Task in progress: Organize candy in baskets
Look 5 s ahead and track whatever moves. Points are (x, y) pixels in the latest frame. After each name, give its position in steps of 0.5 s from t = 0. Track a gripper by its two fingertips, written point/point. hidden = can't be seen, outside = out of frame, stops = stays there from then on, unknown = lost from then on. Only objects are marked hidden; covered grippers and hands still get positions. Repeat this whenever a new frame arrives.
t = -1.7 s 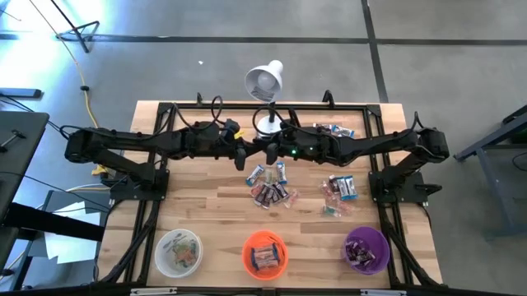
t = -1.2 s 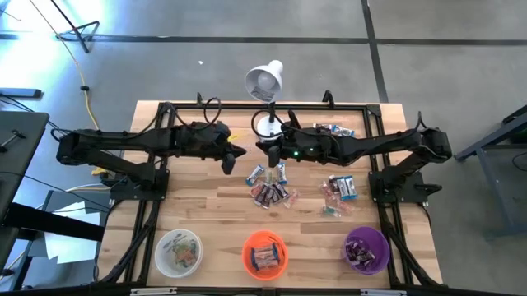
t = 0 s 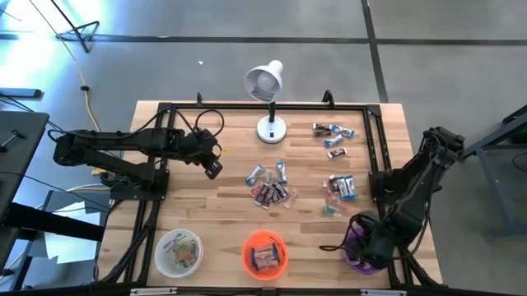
robot's left gripper: (218, 159)/(218, 159) (202, 151)/(202, 151) (196, 147)/(198, 148) (200, 151)/(202, 152) (216, 140)/(217, 142) (203, 132)/(203, 134) (198, 143)/(198, 145) (198, 141)/(198, 143) stops
robot's right gripper: (362, 251)/(369, 249) (356, 223)/(369, 220) (345, 208)/(356, 202) (331, 198)/(342, 193) (316, 192)/(326, 188) (316, 193)/(326, 188) (317, 191)/(327, 186) (317, 190)/(326, 184) (316, 186)/(326, 181) stops

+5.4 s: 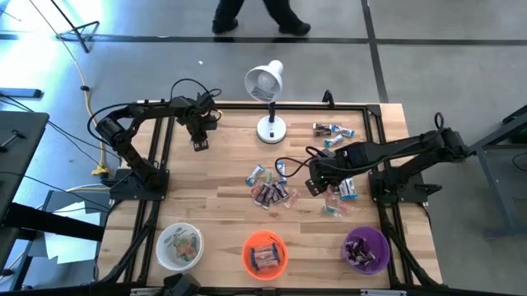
brown wrapped chocolate bar: hidden hidden (224, 140) (249, 129) (252, 126) (256, 125) (263, 129) (266, 173) (263, 170) stops
robot's left gripper: (203, 139)/(203, 142) (207, 145)/(207, 145) (223, 142)/(223, 142) (248, 123)/(248, 123) (253, 121)/(253, 121) (254, 117)/(254, 117) (266, 123)/(266, 123) (270, 126)/(270, 126) (255, 134)/(255, 134) (207, 130)/(208, 131) (202, 135)/(202, 140)
robot's right gripper: (316, 186)/(325, 180) (316, 185)/(325, 180) (305, 182)/(314, 177) (274, 140)/(282, 136) (267, 133)/(274, 129) (257, 132)/(264, 128) (256, 130)/(262, 125) (257, 132)/(258, 132) (264, 151)/(264, 151) (266, 162)/(266, 162) (270, 167)/(270, 166)

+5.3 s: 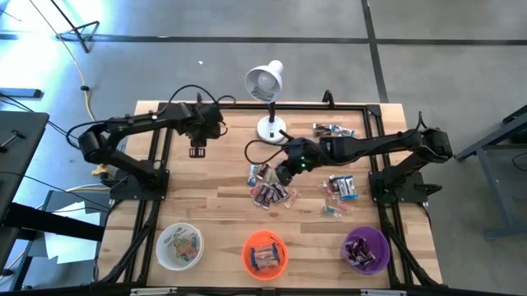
robot's right gripper: (275, 170)/(277, 168) (286, 168)/(288, 165) (289, 158)/(291, 156) (289, 157)/(291, 155) (287, 157)/(290, 155) (287, 156)/(290, 154) (288, 155)/(290, 152) stops

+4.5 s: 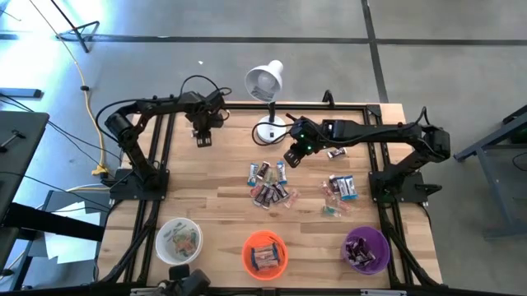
brown wrapped chocolate bar: (198, 132) (198, 135) (199, 137) (201, 139) hidden hidden hidden (259, 142) (260, 142) (262, 142) (264, 142)
robot's left gripper: (204, 131)/(205, 137) (197, 130)/(199, 136) (204, 137)/(206, 141) (202, 140)/(202, 140) (213, 141)/(213, 141) (238, 150)/(238, 150) (246, 158)/(246, 158) (258, 140)/(258, 140) (260, 139)/(260, 139) stops
robot's right gripper: (288, 151)/(291, 149) (288, 151)/(291, 149) (288, 151)/(291, 149) (288, 151)/(291, 149) (291, 153)/(293, 151) (280, 164)/(282, 161) (263, 164)/(265, 161) (263, 161)/(266, 159) (263, 152)/(265, 150) stops

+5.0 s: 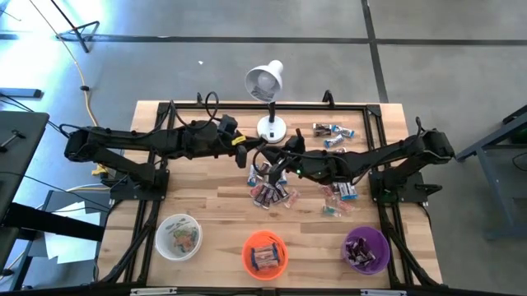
robot's left gripper: (262, 142)/(262, 142) (262, 142)/(262, 142) (262, 142)/(262, 142) (262, 141)/(262, 141) (262, 141)/(262, 141) (268, 144)/(268, 144) (266, 144)/(266, 144) (241, 144)/(241, 144) (226, 176)/(226, 176) (220, 181)/(220, 181) (230, 179)/(230, 179)
robot's right gripper: (261, 149)/(264, 147) (261, 149)/(264, 146) (261, 147)/(265, 143) (262, 148)/(266, 143) (261, 149)/(265, 144) (261, 146)/(265, 142) (263, 149)/(264, 148) (292, 173)/(292, 173) (361, 247)/(361, 247) (368, 260)/(376, 257) (354, 247)/(364, 245)

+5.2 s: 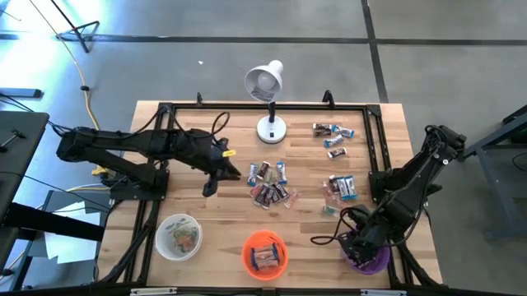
brown wrapped chocolate bar: (263, 170) (263, 170) hidden hidden hidden hidden hidden hidden hidden (315, 153) (316, 157)
robot's left gripper: (240, 176)/(240, 179) (264, 166)/(263, 173) (259, 150)/(264, 154) (258, 160)/(263, 163) (261, 167)/(265, 171) (260, 171)/(264, 174) (261, 174)/(264, 177) (275, 171)/(275, 171) (303, 156)/(303, 156) (314, 154)/(314, 154) (315, 156)/(315, 156)
robot's right gripper: (353, 247)/(362, 243) (362, 237)/(371, 232) (377, 216)/(385, 210) (368, 204)/(376, 198) (368, 203)/(376, 198) (369, 204)/(376, 198) (370, 204)/(377, 198) (363, 196)/(370, 190) (339, 160)/(345, 158) (324, 151)/(328, 149) (316, 147)/(320, 145)

